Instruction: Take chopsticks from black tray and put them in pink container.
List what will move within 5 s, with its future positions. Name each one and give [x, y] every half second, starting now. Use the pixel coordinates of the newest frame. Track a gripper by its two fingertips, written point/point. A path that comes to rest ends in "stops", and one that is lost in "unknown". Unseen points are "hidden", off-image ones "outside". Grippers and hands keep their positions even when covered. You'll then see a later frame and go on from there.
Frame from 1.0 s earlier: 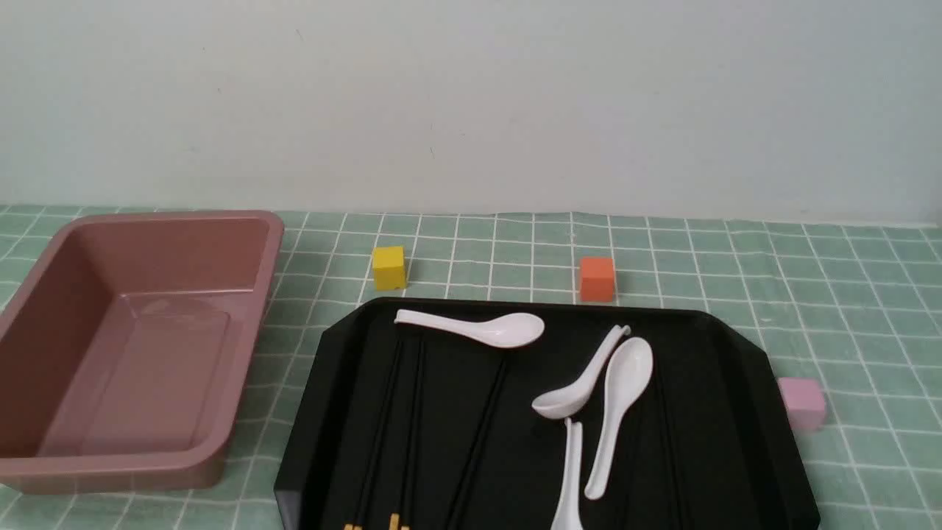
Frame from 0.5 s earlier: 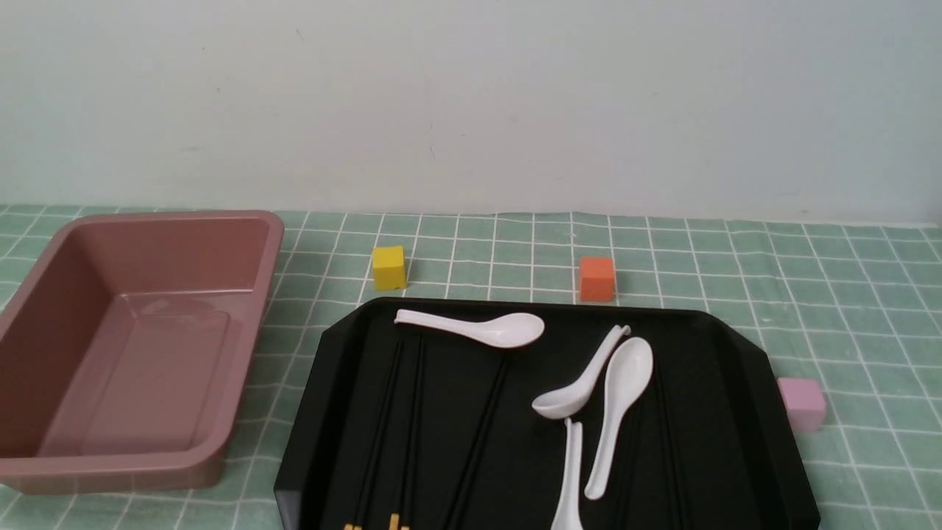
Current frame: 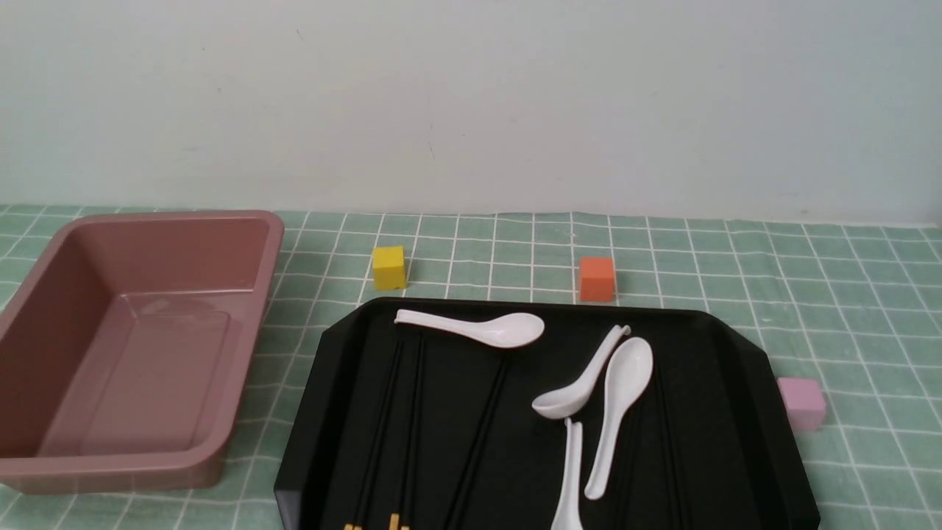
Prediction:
black chopstick pair with gold ends: [377, 436] [377, 436] [377, 436] [377, 436] [377, 436] [377, 436] [377, 436] [358, 396] [340, 356] [264, 363] [189, 370]
black chopstick pair with gold ends: [411, 436] [411, 436] [411, 436] [411, 436] [411, 436] [411, 436] [411, 436] [428, 439] [446, 443] stops
robot's left gripper: outside outside outside outside outside [339, 519]/[356, 519] [345, 524]/[377, 529] [355, 522]/[370, 525] [304, 432]/[322, 431] [12, 374]/[33, 366] [73, 402]/[95, 397]

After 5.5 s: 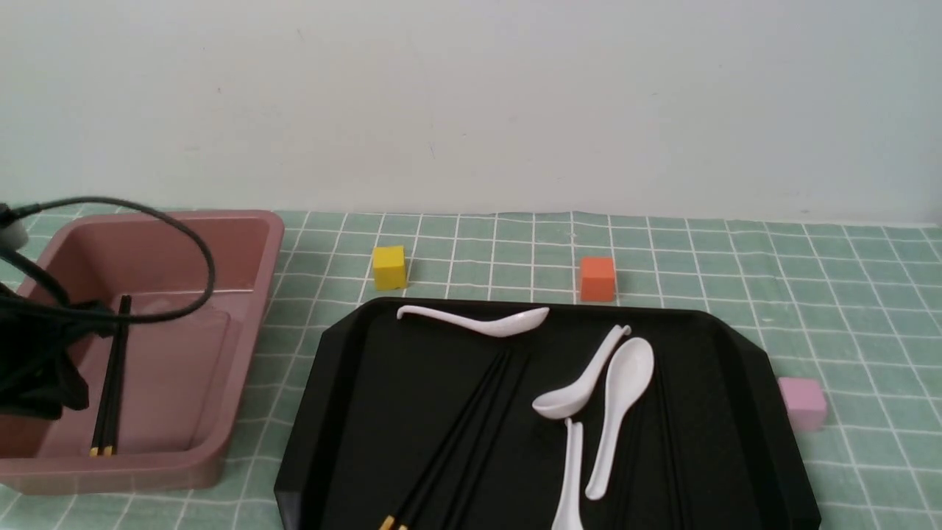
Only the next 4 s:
robot's left gripper: [68, 404]/[87, 397] [161, 497]/[161, 497] [94, 476]/[94, 476] [59, 495]/[59, 495] outside outside stops

